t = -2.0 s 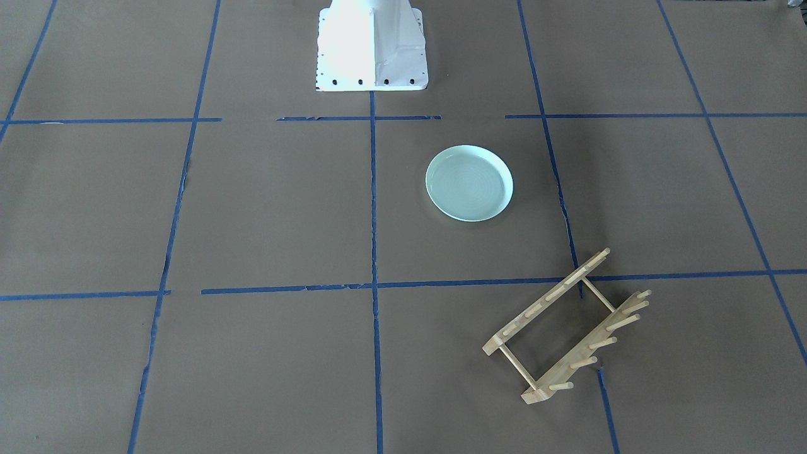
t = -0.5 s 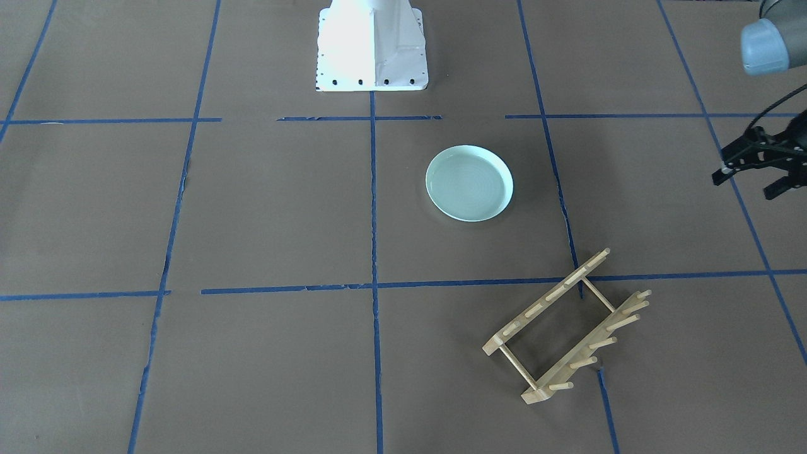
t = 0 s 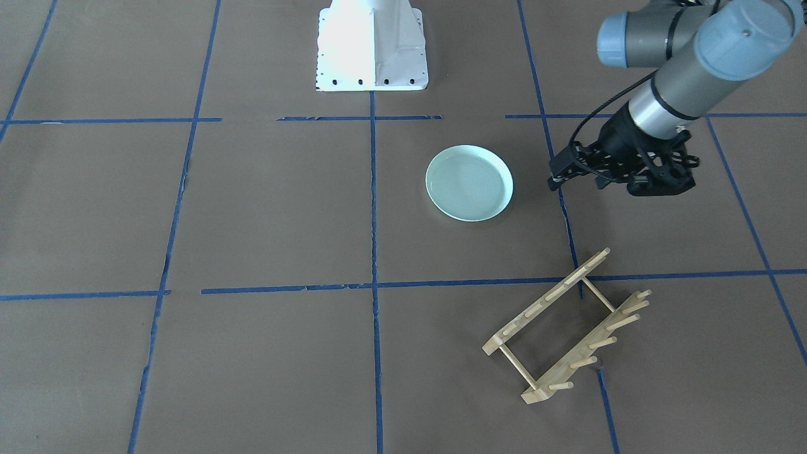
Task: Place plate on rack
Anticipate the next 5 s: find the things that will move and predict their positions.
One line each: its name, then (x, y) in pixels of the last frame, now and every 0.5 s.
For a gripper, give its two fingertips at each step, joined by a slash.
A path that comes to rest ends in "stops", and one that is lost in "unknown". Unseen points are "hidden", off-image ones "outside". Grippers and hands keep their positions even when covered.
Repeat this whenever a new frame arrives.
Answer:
pale green plate: (469, 183) (469, 183) (469, 183) (469, 183) (470, 183) (472, 182) (474, 182) (477, 180) (469, 183) (446, 192) (458, 212)
robot's left gripper: (599, 187)/(554, 187) (510, 178)/(468, 193) (465, 189)/(426, 209) (449, 186)/(418, 202) (443, 190)/(422, 200) (437, 194)/(430, 197) (435, 195)/(432, 197) (438, 196)/(434, 197) (438, 196)/(437, 196) (413, 189)/(412, 189) (388, 184)/(387, 184)

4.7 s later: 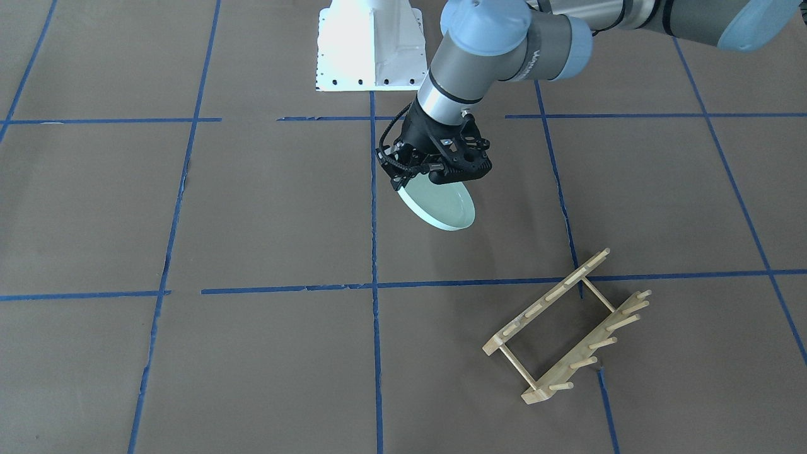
pale green plate: (435, 197) (481, 227) (526, 257) (568, 286) (593, 309) (597, 326) (595, 338) (581, 339) (567, 339) (567, 342) (559, 344)
robot's left gripper: (396, 187)/(395, 187) (400, 179)/(399, 179) (494, 207)/(493, 206) (573, 272)/(573, 272) (612, 291)/(613, 291) (628, 319)/(629, 319) (611, 326)/(612, 326) (589, 328)/(589, 328) (572, 330)/(572, 330) (575, 334)/(576, 334) (570, 324)/(572, 326)

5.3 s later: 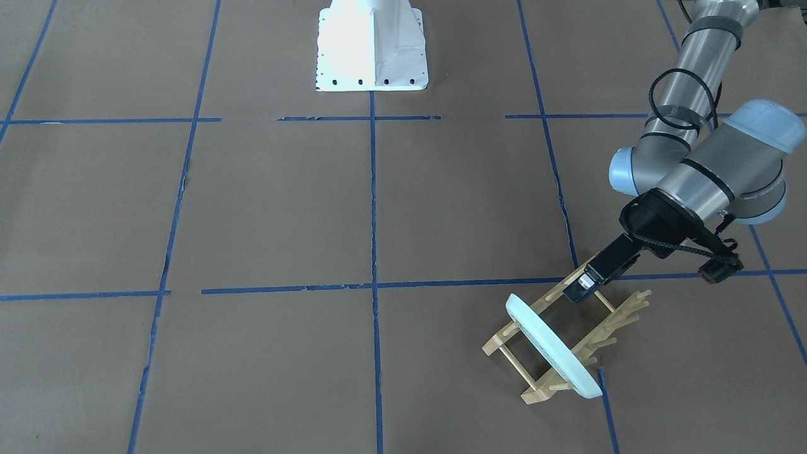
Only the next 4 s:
robot's left gripper: (576, 300)/(567, 300) (640, 276)/(611, 277) (734, 259)/(690, 253) outside/(784, 225) outside outside outside stops

